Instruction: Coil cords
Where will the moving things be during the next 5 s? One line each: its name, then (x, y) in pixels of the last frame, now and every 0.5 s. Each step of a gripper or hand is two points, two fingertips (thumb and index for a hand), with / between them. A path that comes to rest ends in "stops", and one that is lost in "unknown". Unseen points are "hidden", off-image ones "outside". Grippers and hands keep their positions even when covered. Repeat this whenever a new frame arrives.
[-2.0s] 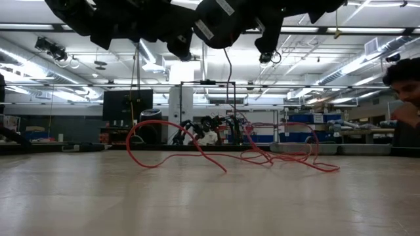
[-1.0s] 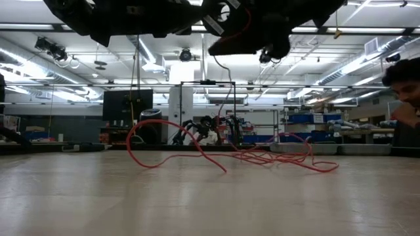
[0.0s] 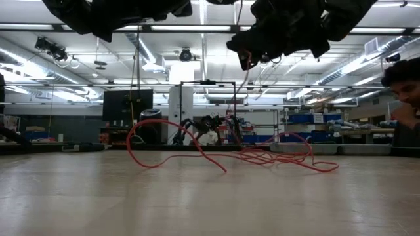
black cord spool: (222, 0) hidden hidden (219, 0) (220, 2) (222, 4) (225, 7) (231, 20) (229, 44) (228, 42) (229, 34)
robot's left gripper: outside outside outside outside outside outside (213, 4)/(213, 4) (214, 19)/(214, 19) (213, 44)/(213, 44) (213, 54)/(213, 54) (216, 48)/(216, 48)
robot's right gripper: (233, 39)/(228, 44) (238, 26)/(232, 30) (227, 38)/(227, 38) (212, 30)/(212, 30) (207, 16)/(207, 16) (196, 15)/(196, 15) (199, 16)/(199, 16) (211, 7)/(211, 7) (228, 30)/(228, 30) (236, 41)/(236, 41) (243, 49)/(243, 48)

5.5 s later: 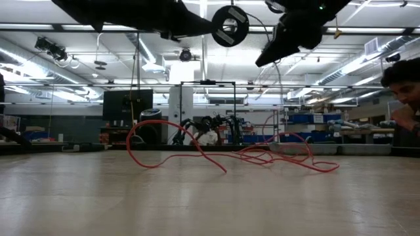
black cord spool: (230, 26) (225, 18) (225, 13) (225, 7) (225, 0) (222, 0) (213, 0) (208, 1) (209, 7) (213, 18) (216, 37)
red cord: (247, 142) (247, 142) (246, 142) (244, 142) (242, 142) (237, 142) (234, 142) stops
human hand: (408, 106)/(394, 113) (406, 108)/(392, 115) (406, 105)/(392, 113) (406, 104)/(392, 113) (406, 104)/(393, 112) (408, 100)/(395, 108) (417, 92)/(408, 96) (417, 92)/(409, 96) (417, 92)/(409, 96) (417, 92)/(409, 95) (417, 90)/(409, 91)
robot's left gripper: (217, 30)/(217, 29) (212, 19)/(212, 19) (212, 14)/(212, 14) (213, 8)/(213, 8) outside outside outside outside (188, 5)/(188, 5) (191, 14)/(191, 14) (194, 44)/(194, 44)
robot's right gripper: (257, 64)/(257, 63) (267, 51)/(266, 52) (268, 50)/(268, 51) (265, 51)/(265, 51) (250, 69)/(250, 69) (218, 64)/(218, 64) (198, 32)/(198, 32) (201, 36)/(201, 36) (197, 23)/(197, 23) (196, 11)/(196, 11) (206, 27)/(206, 27)

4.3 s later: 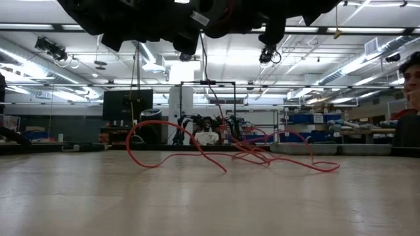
black cord spool: (211, 13) (215, 26) (217, 53) (220, 72) (225, 56) (229, 43) (231, 36) (235, 3) hidden hidden hidden
red cord: (232, 142) (232, 142) (234, 143) (236, 144) (236, 145) (237, 145) (238, 145) (237, 143) (233, 139) (211, 138) (210, 138)
human hand: (417, 92)/(409, 96) (417, 91)/(408, 94) (417, 88)/(410, 87) (417, 85)/(411, 81) outside outside outside outside outside outside outside
robot's left gripper: (191, 9)/(191, 9) (192, 26)/(192, 25) (200, 64)/(200, 64) (209, 68)/(209, 68) (212, 57)/(212, 57) (217, 43)/(217, 43) (218, 39)/(218, 39) (219, 2)/(219, 2) outside outside outside
robot's right gripper: (197, 17)/(197, 17) (195, 17)/(195, 17) (224, 34)/(224, 34) (239, 58)/(239, 58) (247, 76)/(247, 76) (253, 87)/(253, 87) (254, 96)/(254, 96) (249, 83)/(249, 83) (226, 41)/(226, 41) (197, 27)/(197, 27) (191, 28)/(191, 28)

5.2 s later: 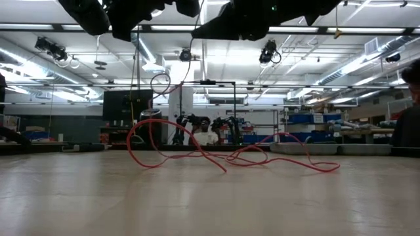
black cord spool: hidden hidden (203, 0) (205, 0) (211, 1) (218, 18) (223, 21) (223, 0) hidden hidden hidden
red cord: (210, 138) (209, 136) (206, 133) (207, 131) (209, 133) (214, 136) (224, 139) (221, 138) (216, 137) (210, 135) (207, 134)
robot's left gripper: outside outside outside outside outside (198, 20)/(198, 20) (204, 24)/(204, 24) (204, 7)/(204, 7) outside outside outside
robot's right gripper: (193, 35)/(193, 35) (191, 24)/(191, 24) (188, 0)/(188, 0) outside (193, 6)/(193, 6) (207, 26)/(207, 26) (241, 31)/(241, 31) (241, 41)/(241, 41) (223, 44)/(223, 44) (198, 40)/(198, 40) (193, 12)/(193, 12)

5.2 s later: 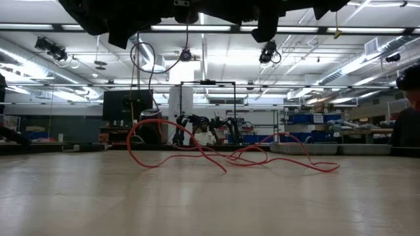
black cord spool: hidden hidden hidden (209, 2) (220, 14) (225, 36) (226, 41) (228, 30) (227, 15) (226, 1) (222, 0)
red cord: (207, 133) (208, 131) (211, 130) (212, 131) (217, 133) (223, 135) (226, 137) (228, 138) (232, 136) (236, 135) (231, 133)
robot's left gripper: outside outside outside outside (199, 5)/(199, 5) (210, 33)/(210, 33) (212, 40)/(212, 40) (214, 33)/(214, 33) (214, 26)/(214, 26) (205, 4)/(205, 4) outside
robot's right gripper: (192, 5)/(192, 5) outside outside outside outside (237, 7)/(237, 7) (248, 30)/(248, 30) (243, 45)/(243, 45) (256, 68)/(255, 65) (269, 63)/(267, 63) (251, 54)/(249, 55)

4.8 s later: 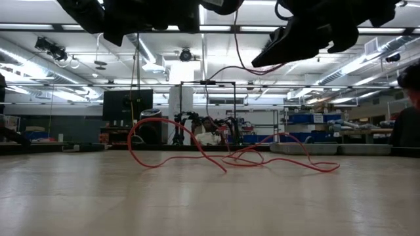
red cord: (232, 134) (231, 132) (228, 134) (222, 132) (216, 130) (211, 128) (210, 130) (218, 127) (222, 125) (216, 127) (207, 130)
robot's right gripper: (255, 63)/(253, 63) (243, 53)/(241, 54) (238, 66)/(236, 66) (232, 66)/(231, 67) (196, 59)/(196, 59) (181, 3)/(181, 3) (191, 35)/(191, 35) (226, 29)/(226, 29) outside (208, 37)/(208, 37) (195, 46)/(194, 46)

